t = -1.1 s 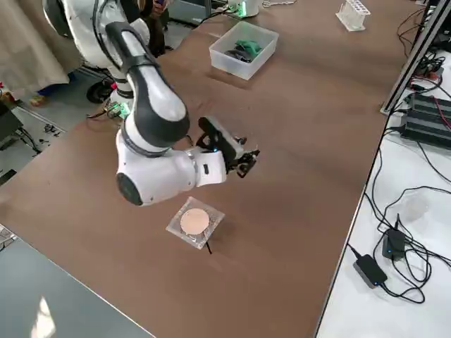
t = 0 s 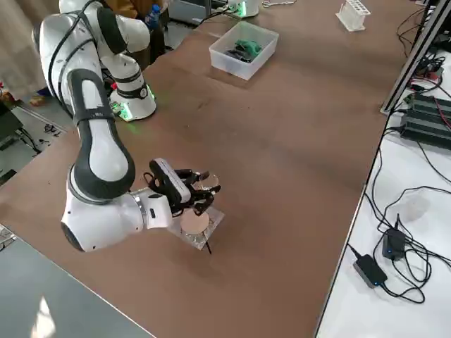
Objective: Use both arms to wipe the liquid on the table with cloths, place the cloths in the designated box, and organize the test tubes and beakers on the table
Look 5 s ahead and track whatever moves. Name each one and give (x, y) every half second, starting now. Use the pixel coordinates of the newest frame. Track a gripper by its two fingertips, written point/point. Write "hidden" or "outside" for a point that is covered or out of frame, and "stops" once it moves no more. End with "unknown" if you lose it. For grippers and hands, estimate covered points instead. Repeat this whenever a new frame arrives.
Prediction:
clear glass beaker: (206, 187) (199, 193) (192, 200) (190, 204) (190, 207) stops
robot's right gripper: (218, 187)/(209, 175) (213, 196)/(203, 185) (202, 201)/(193, 189) (200, 207)/(192, 195) (201, 209)/(193, 197) (201, 212)/(190, 196) (201, 217)/(185, 194) (181, 227)/(168, 201) (179, 202)/(165, 171) (235, 162)/(216, 133) (307, 135)/(289, 110)

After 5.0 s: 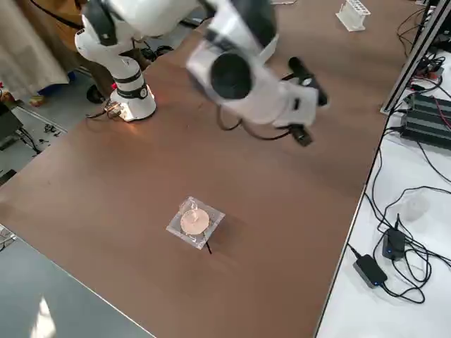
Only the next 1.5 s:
robot's right gripper: (307, 135)/(289, 110) (317, 132)/(308, 108) (277, 114)/(284, 92) (248, 59)/(260, 41)

